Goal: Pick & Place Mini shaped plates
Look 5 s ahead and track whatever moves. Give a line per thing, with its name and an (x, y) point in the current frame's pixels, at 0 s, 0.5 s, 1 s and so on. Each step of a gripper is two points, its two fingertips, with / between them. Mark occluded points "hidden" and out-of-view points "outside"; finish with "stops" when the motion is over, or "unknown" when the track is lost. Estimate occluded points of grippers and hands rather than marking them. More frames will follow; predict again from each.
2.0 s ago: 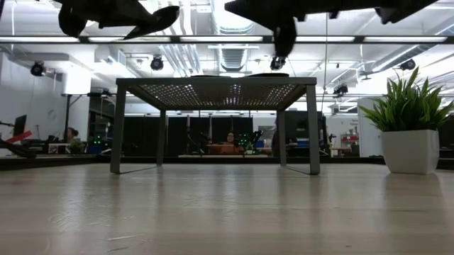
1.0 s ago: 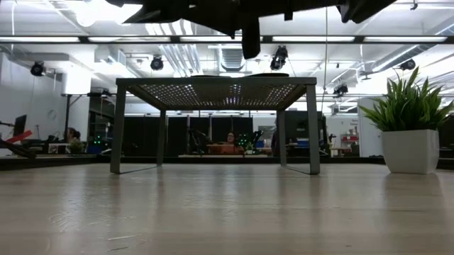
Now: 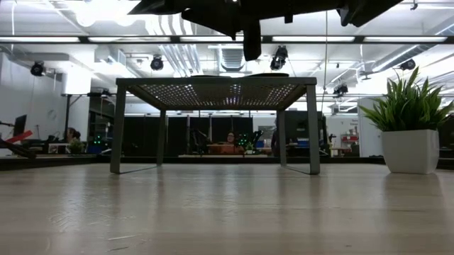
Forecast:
dark leaf-shaped mini plate: (160, 6) (157, 4) (181, 3) (246, 16) (257, 22) hidden hidden hidden hidden hidden hidden
robot's right gripper: (175, 5)/(180, 15) (178, 12)/(179, 13) (198, 5)/(198, 5) (250, 22)/(250, 22) (269, 30)/(270, 30) outside outside outside outside outside outside

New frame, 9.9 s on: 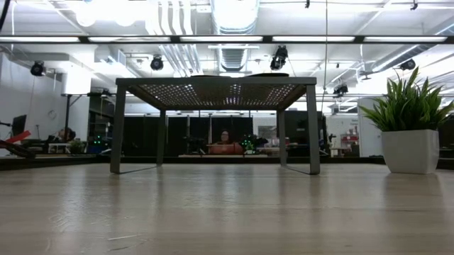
dark leaf-shaped mini plate: hidden (260, 13) (268, 59) (264, 71) (262, 74) stops
robot's left gripper: outside outside outside outside outside outside outside outside outside (106, 1)/(106, 1) (96, 19)/(96, 19)
robot's right gripper: outside (265, 16)/(265, 16) (274, 61)/(275, 61) (272, 76)/(272, 76) (266, 73)/(268, 74) (265, 57)/(265, 57) outside outside outside outside (378, 22)/(378, 22)

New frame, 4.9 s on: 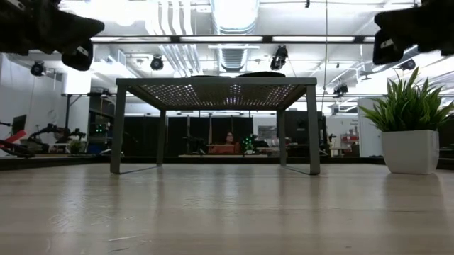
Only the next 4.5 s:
robot's left gripper: (98, 16)/(98, 16) (106, 50)/(106, 50) (109, 62)/(109, 62) stops
robot's right gripper: (376, 15)/(376, 15) (378, 36)/(378, 36) (377, 41)/(377, 41) stops

